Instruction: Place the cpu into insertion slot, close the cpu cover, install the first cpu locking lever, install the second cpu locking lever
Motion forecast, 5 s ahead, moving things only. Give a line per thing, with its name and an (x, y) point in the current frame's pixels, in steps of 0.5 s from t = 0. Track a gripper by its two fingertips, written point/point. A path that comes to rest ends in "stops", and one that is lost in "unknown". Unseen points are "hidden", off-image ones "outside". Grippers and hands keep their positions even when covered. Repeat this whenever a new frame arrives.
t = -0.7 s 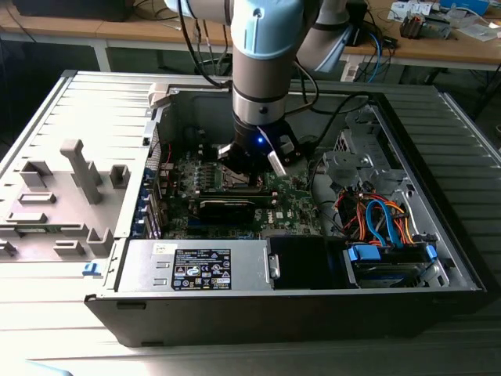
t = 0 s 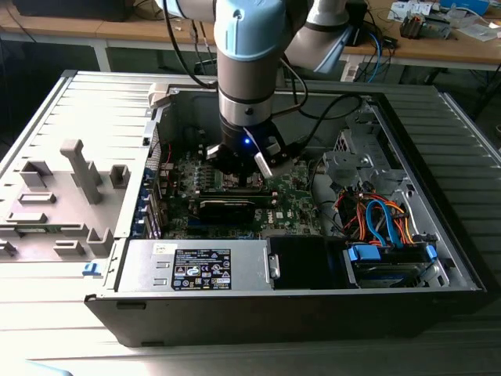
gripper: (244, 182)/(243, 182) (239, 183)/(238, 183) (235, 185)/(235, 185) (226, 186)/(226, 186) (224, 187)/(223, 187) (222, 189)/(222, 189) (222, 187)/(221, 187) (220, 188)/(220, 188) (221, 186)/(220, 186) (224, 186)/(223, 186) (228, 185)/(227, 185)

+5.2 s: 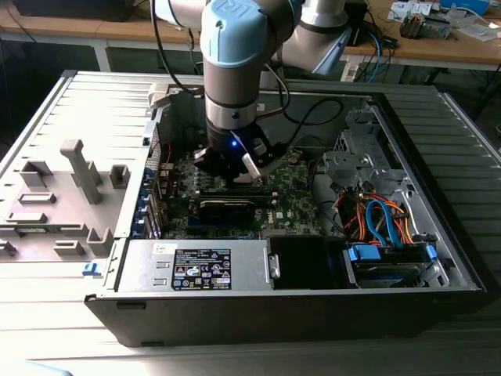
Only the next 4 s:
gripper: (230, 184)/(230, 184) (237, 180)/(237, 180) (243, 177)/(242, 177) (245, 175)/(244, 175) (245, 171)/(245, 171) (246, 167)/(246, 167) (247, 163)/(246, 163) (247, 159)/(246, 159) (247, 157)/(246, 157)

